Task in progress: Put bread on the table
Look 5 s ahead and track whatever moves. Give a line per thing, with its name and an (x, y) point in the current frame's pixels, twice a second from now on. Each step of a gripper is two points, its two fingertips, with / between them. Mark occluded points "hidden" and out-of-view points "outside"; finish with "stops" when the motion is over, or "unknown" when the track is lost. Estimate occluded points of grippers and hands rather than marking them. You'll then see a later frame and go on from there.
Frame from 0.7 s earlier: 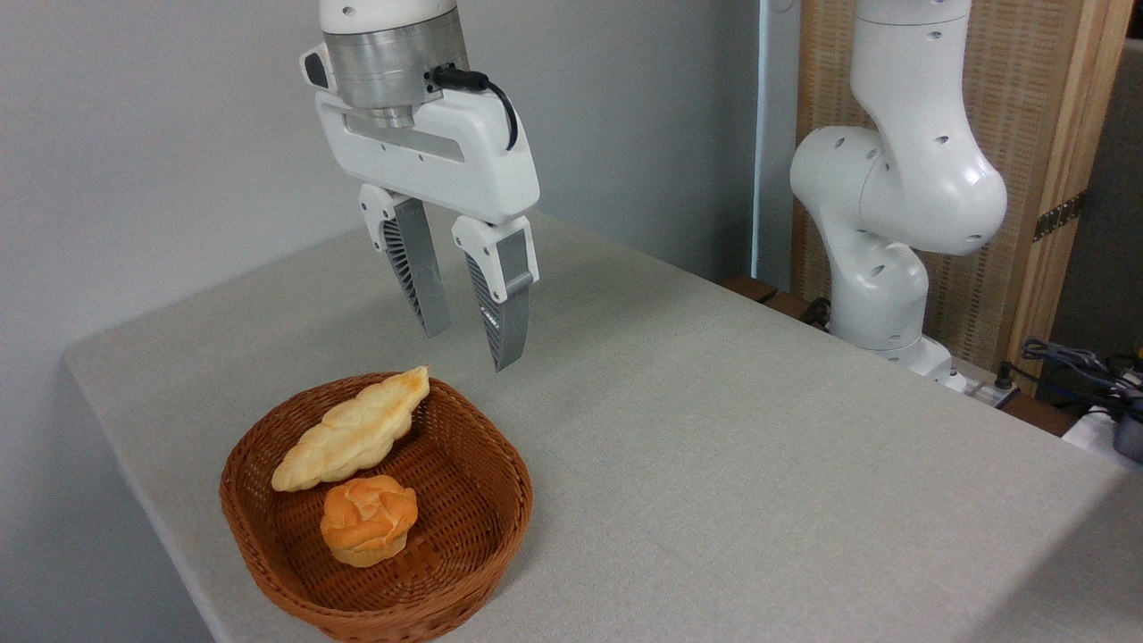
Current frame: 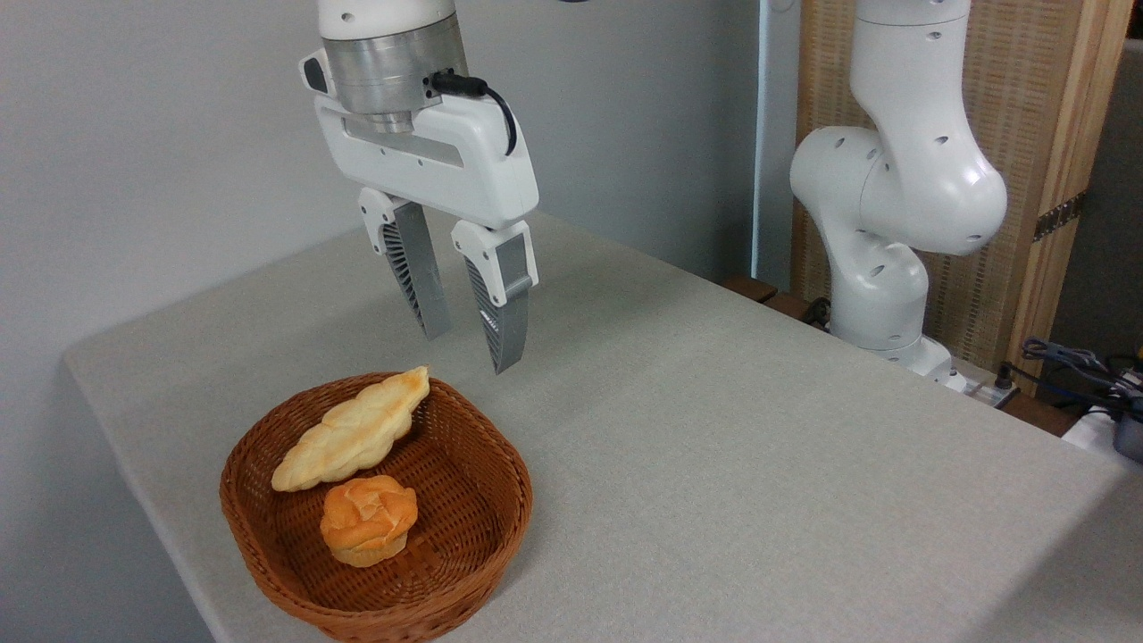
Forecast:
robot gripper: (436, 334)/(505, 368) (395, 340)/(467, 375) (355, 347)/(429, 383) (336, 380)/(405, 419) (321, 399)/(390, 439) (321, 408)/(389, 445) (325, 415)/(392, 451) (327, 420)/(392, 454) (329, 420)/(390, 453) (335, 422)/(384, 447) (329, 416)/(372, 439)

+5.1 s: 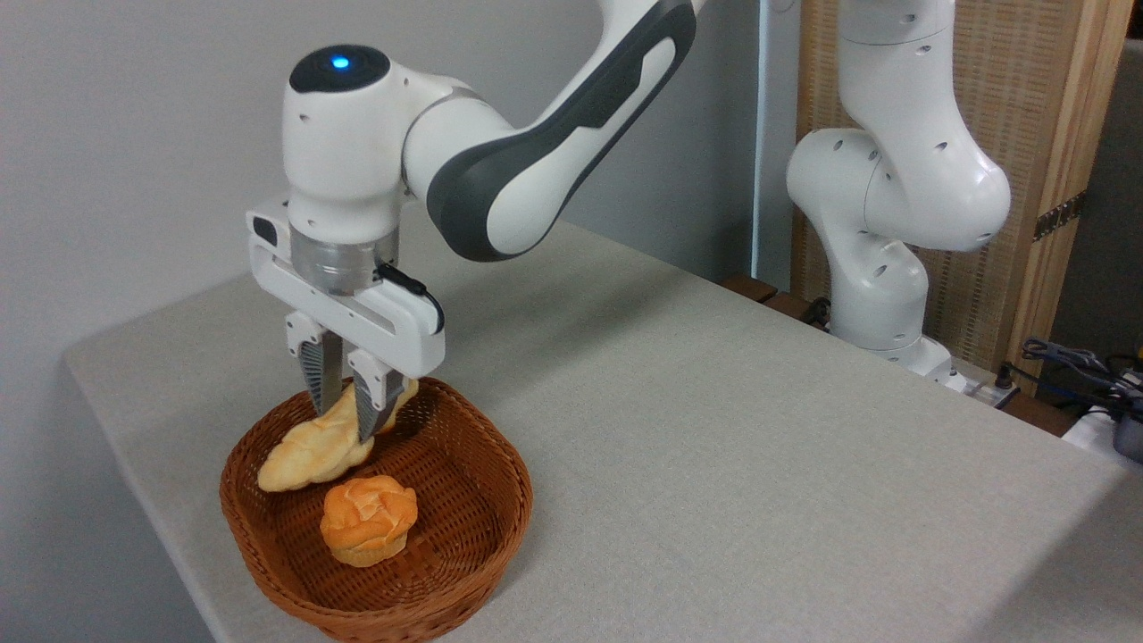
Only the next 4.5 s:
long pale bread loaf: (336, 436) (346, 395) (416, 358) (486, 320) (538, 338) (564, 376) (566, 387) (569, 398) stops
robot gripper: (327, 414)/(370, 438) (336, 375)/(380, 400) (406, 340)/(446, 365) (477, 305)/(511, 330) (503, 288)/(543, 321) (490, 286)/(539, 327) (464, 286)/(516, 327) (437, 286)/(492, 327) (425, 287)/(482, 327) (416, 289)/(474, 328)

